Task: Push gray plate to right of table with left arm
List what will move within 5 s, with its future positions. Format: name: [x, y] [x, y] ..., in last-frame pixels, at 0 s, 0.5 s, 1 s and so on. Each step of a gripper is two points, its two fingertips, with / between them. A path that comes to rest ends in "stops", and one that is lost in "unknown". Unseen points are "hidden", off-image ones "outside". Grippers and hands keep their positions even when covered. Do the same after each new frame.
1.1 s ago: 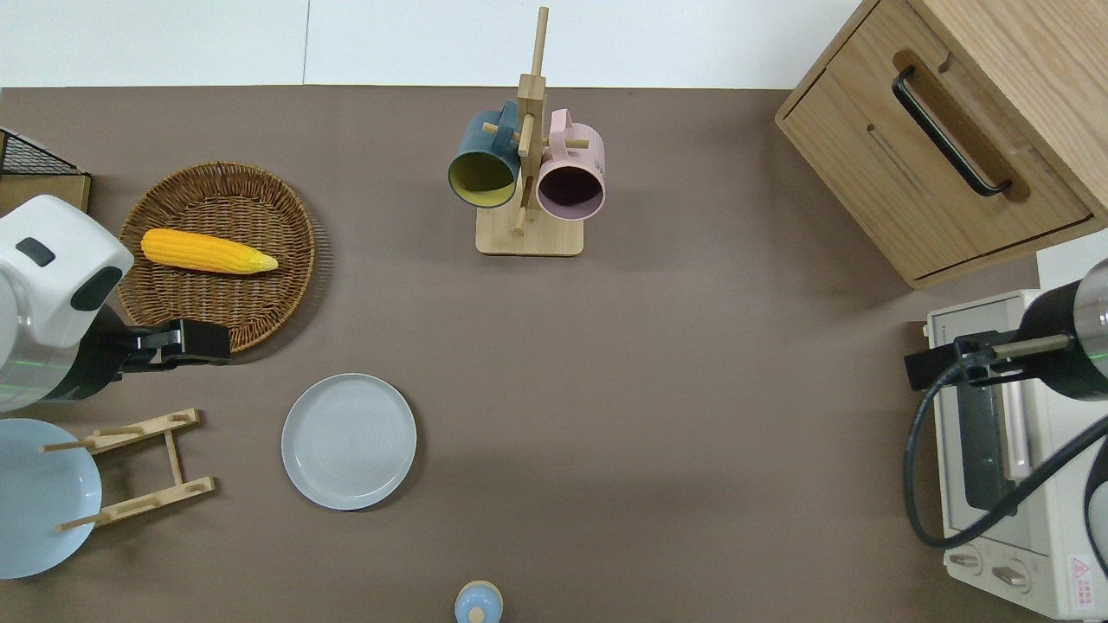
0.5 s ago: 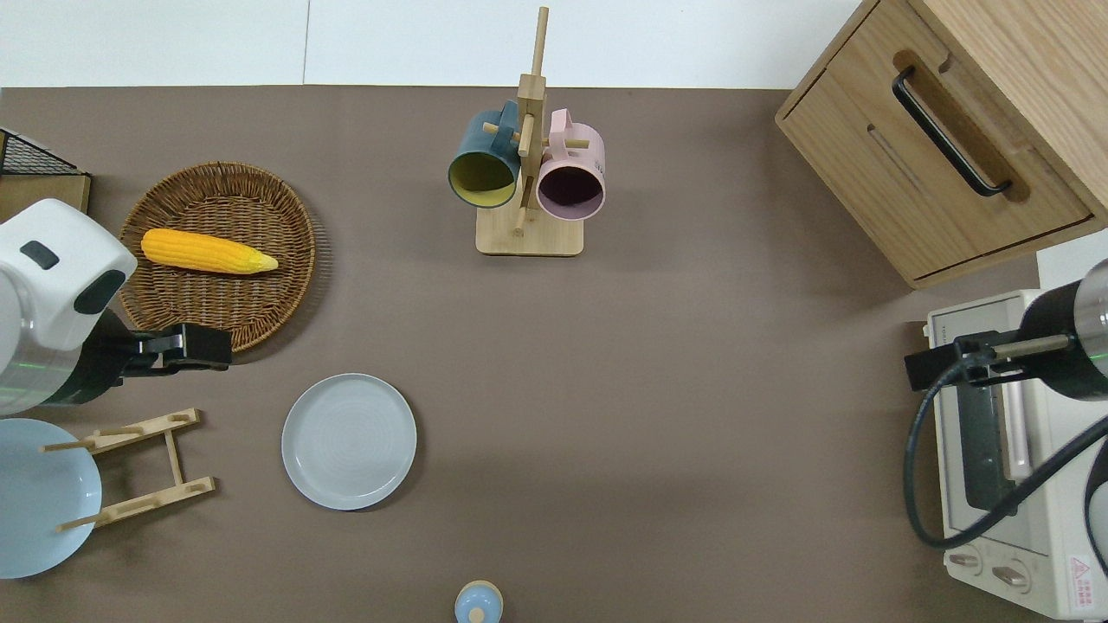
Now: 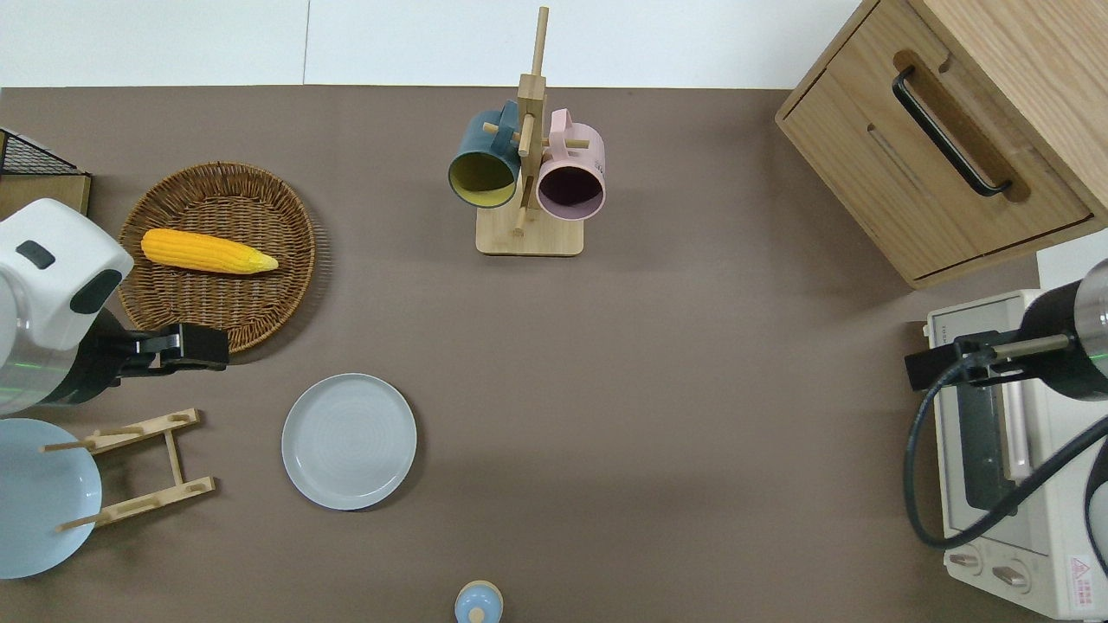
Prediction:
gray plate: [350, 441] [350, 441] [350, 441] [350, 441] [350, 441] [350, 441] [350, 441] [353, 437] [358, 432] [367, 427] [443, 426]
robot's left gripper: [219, 361]/[121, 376] [200, 359]/[102, 377] [198, 369]/[102, 389] [193, 380]/[107, 404] [239, 405]/[163, 426] [267, 417]/[198, 437] [292, 423]/[231, 441] [311, 436]/[258, 447] [293, 444]/[286, 445] [307, 439]/[304, 440] [384, 436]/[383, 436]

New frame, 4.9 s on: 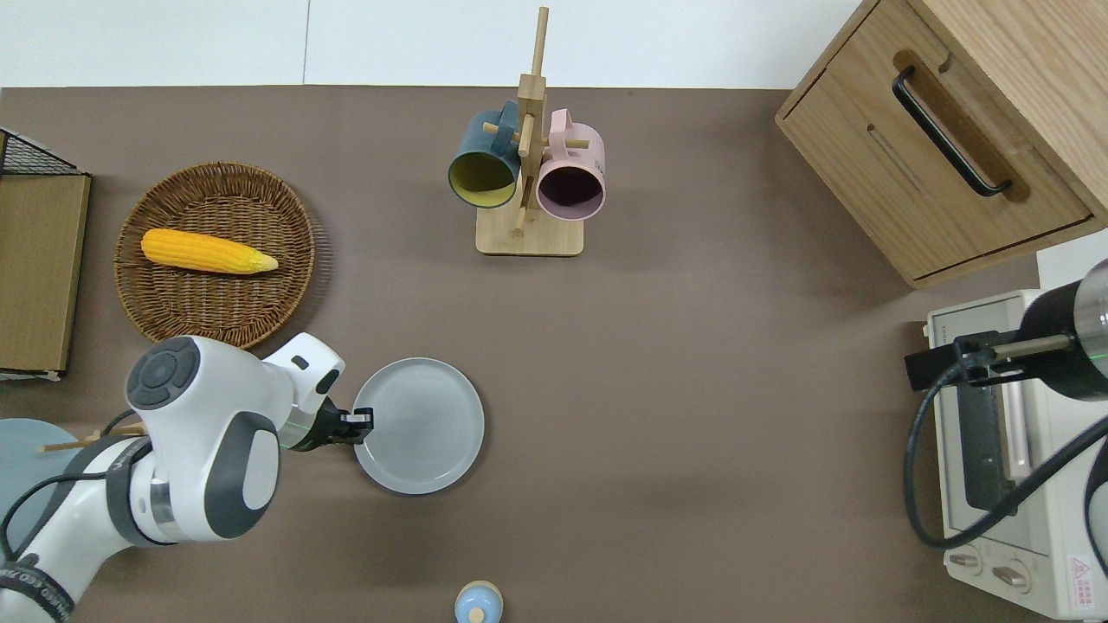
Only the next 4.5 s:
gray plate: [417, 426] [512, 427] [585, 424] [623, 425] [635, 426] stops
robot's left gripper: [361, 437]/[359, 437] [456, 440]/[454, 440] [526, 438]/[525, 438] [574, 439]/[572, 440] [600, 431]/[559, 440] [558, 414]/[496, 427] [428, 374]/[358, 389] [298, 354]/[226, 366] [236, 360]/[151, 373] [216, 374]/[120, 382]

